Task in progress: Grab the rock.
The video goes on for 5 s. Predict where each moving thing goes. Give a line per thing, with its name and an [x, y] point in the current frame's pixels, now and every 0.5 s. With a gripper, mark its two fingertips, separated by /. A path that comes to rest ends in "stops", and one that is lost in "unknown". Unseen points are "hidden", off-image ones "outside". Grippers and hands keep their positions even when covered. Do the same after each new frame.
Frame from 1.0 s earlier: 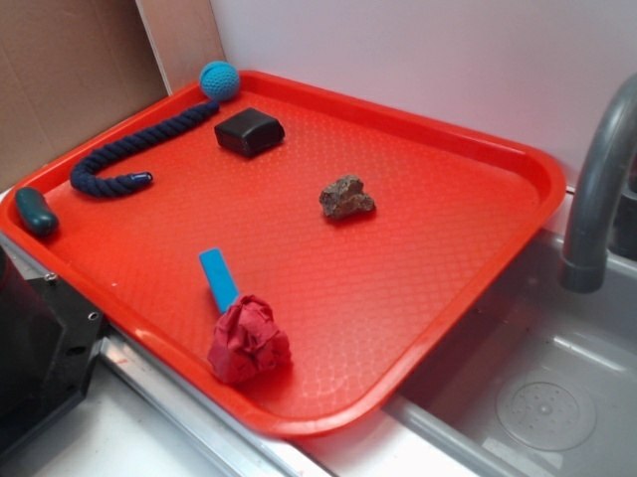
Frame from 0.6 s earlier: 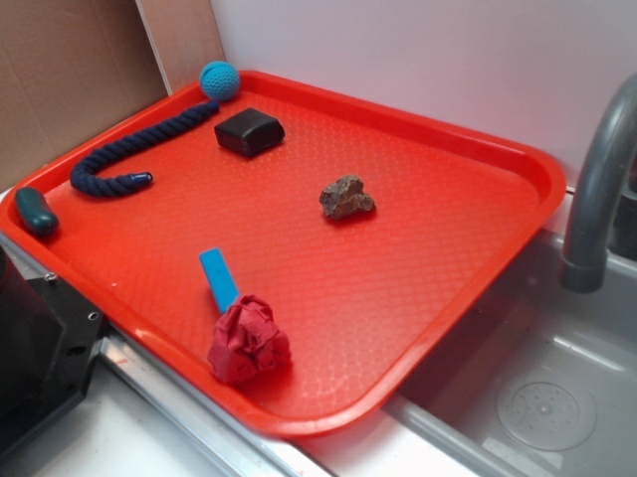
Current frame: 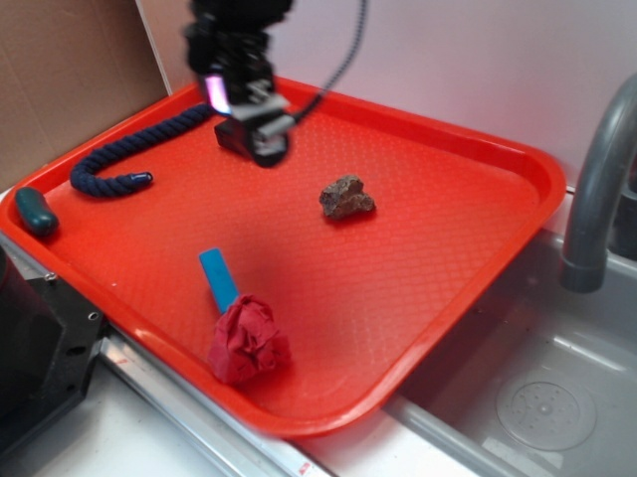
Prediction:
brown rock: [346, 198] [346, 198] [346, 198] [345, 208] [315, 223] [294, 227] [294, 227] [296, 226] [306, 225] [237, 152] [139, 43]
black robot gripper: [222, 111]/[262, 157] [320, 148]/[357, 200] [339, 176]/[367, 223] [348, 186]/[376, 239] [295, 167]/[324, 208] [211, 108]/[244, 123] [202, 152]/[246, 160] [242, 213]/[294, 219] [282, 234]/[328, 241] [219, 158]/[254, 170] [122, 49]/[154, 57]

